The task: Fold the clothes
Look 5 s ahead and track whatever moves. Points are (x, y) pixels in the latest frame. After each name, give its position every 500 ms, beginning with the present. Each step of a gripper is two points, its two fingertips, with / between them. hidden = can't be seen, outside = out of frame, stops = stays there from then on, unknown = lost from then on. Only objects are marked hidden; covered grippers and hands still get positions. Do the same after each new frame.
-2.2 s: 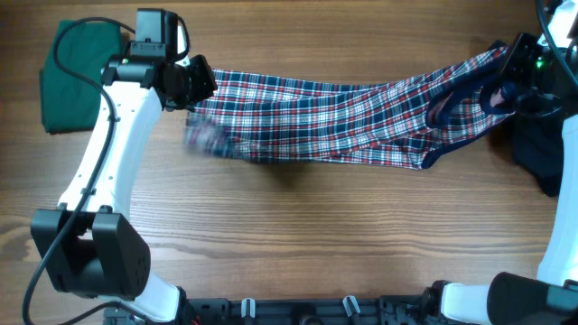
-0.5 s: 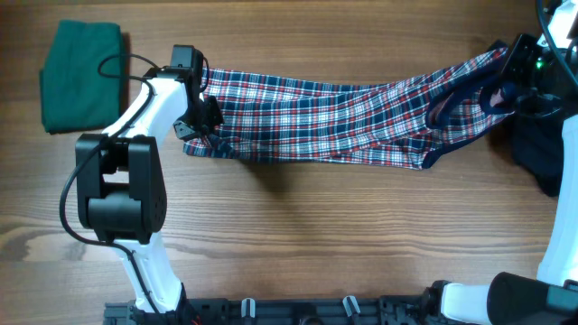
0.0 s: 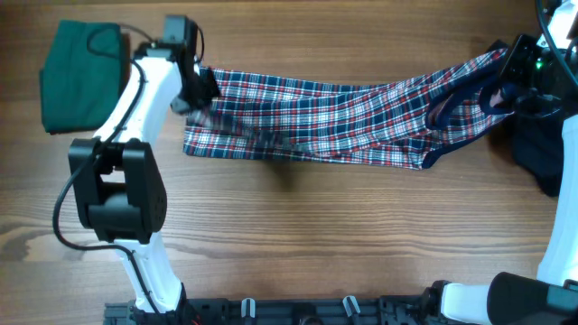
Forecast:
plaid sleeveless dress: (343, 119) (338, 113) (307, 79) (335, 123) (331, 156) (306, 162) (303, 157) (304, 150) stops
robot's left gripper: (205, 99)/(205, 99) (189, 22)/(189, 22) outside (113, 17)/(114, 17) (74, 48)/(74, 48) (122, 61)/(122, 61) (155, 48)/(155, 48) (163, 35)/(173, 30) (156, 37)/(189, 24) (156, 65)/(180, 57) (156, 57)/(179, 48)
robot's right gripper: (512, 56)/(512, 56) (522, 23)/(523, 24) (526, 12)/(527, 12) (564, 60)/(565, 60) (572, 114)/(572, 114) (535, 109)/(536, 110) (500, 78)/(501, 78) (464, 59)/(465, 60) (439, 47)/(472, 59) (400, 84)/(430, 95) (385, 109)/(410, 126)

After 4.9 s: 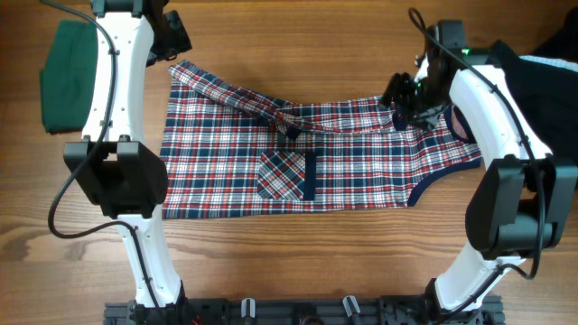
robot's left gripper: (156, 57)/(179, 48) (156, 57)/(180, 48) (156, 57)/(180, 48) (156, 57)/(180, 48) (156, 57)/(180, 48) (156, 56)/(179, 48) (156, 71)/(181, 62) (163, 61)/(189, 53) (180, 61)/(205, 56) (173, 59)/(197, 50) (171, 68)/(204, 55)
robot's right gripper: (382, 106)/(407, 122) (392, 110)/(413, 126) (394, 120)/(410, 131) (395, 124)/(403, 129) (398, 106)/(398, 106) (407, 30)/(407, 30) (377, 76)/(397, 85) (375, 78)/(400, 78) (382, 74)/(409, 74) (381, 79)/(412, 78) (351, 47)/(388, 54)

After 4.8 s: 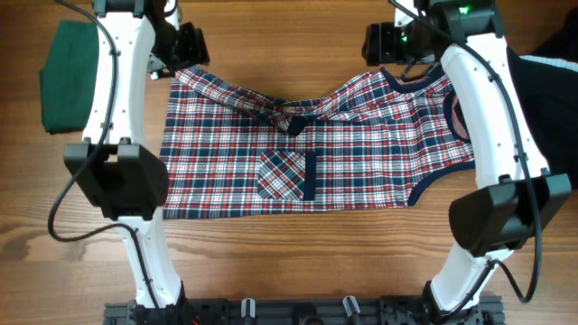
plaid sleeveless dress: (310, 148) (310, 148) (310, 148) (310, 148) (310, 148) (310, 145) (309, 139) (309, 133) stops
robot's left gripper: (176, 73)/(206, 63) (153, 56)/(187, 37) (139, 58)/(174, 38) (133, 62)/(169, 42) (132, 63)/(168, 44) (132, 64)/(168, 45) (132, 64)/(168, 45) (133, 64)/(168, 45) (142, 62)/(177, 47) (185, 88)/(188, 87) (192, 72)/(200, 69)
robot's right gripper: (363, 52)/(399, 52) (322, 45)/(362, 60) (316, 86)/(345, 97) (316, 100)/(336, 107) (319, 101)/(326, 103) (319, 87)/(320, 87) (327, 45)/(328, 45) (325, 42)/(349, 51) (339, 31)/(378, 39) (369, 6)/(405, 13) (369, 12)/(404, 19)

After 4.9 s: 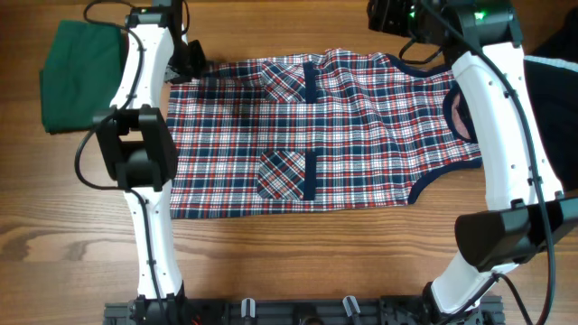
robot's left gripper: (193, 78)/(198, 76) (187, 54)/(209, 46) (186, 70)/(205, 63) (189, 71)/(197, 69) (186, 72)/(210, 64) (187, 70)/(204, 65) (186, 63)/(194, 61) (167, 57)/(201, 47) (155, 60)/(192, 49) (148, 58)/(189, 45) (152, 95)/(196, 80)
robot's right gripper: (369, 9)/(404, 16) (370, 22)/(403, 29) (376, 31)/(390, 34) (360, 61)/(360, 61) (364, 64)/(364, 65) (361, 68)/(361, 68) (377, 63)/(378, 63) (395, 58)/(397, 58) (388, 23)/(424, 33) (395, 32)/(436, 45) (412, 63)/(459, 78)

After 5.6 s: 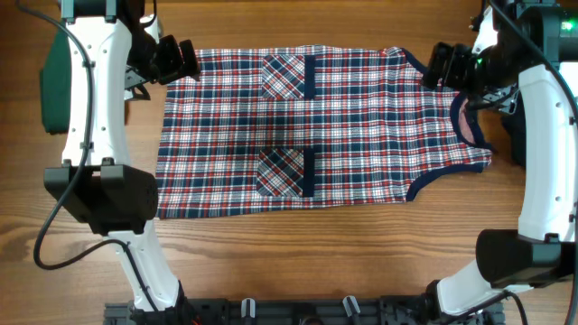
robot's left gripper: (151, 96)/(197, 80) (122, 86)/(175, 67) (103, 30)/(156, 6) outside outside outside outside outside (158, 18)/(198, 7) (165, 36)/(203, 26) (168, 47)/(205, 38)
robot's right gripper: (424, 81)/(474, 99) (454, 85)/(511, 108) (446, 80)/(502, 99) outside/(512, 4) outside outside outside outside outside (389, 6)/(431, 7) (386, 18)/(425, 20)

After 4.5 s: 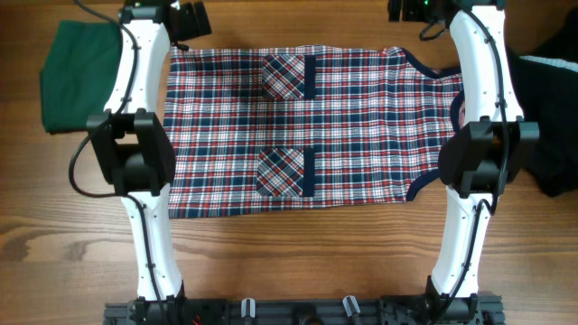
robot's left gripper: (165, 36)/(203, 26) (168, 47)/(205, 38) (172, 57)/(207, 48) (188, 50)/(189, 50) (189, 50)/(189, 50) (189, 50)/(189, 50) (189, 50)/(189, 50) (188, 48)/(188, 48) (187, 48)/(188, 48) (175, 47)/(176, 47) (175, 48)/(175, 47)
robot's right gripper: (389, 6)/(431, 7) (386, 18)/(425, 20) (386, 18)/(425, 20) (386, 19)/(425, 21) (379, 48)/(414, 51) (377, 51)/(407, 55) (376, 48)/(404, 51) (380, 45)/(405, 48) (380, 51)/(398, 54) (386, 50)/(387, 50) (386, 46)/(387, 46)

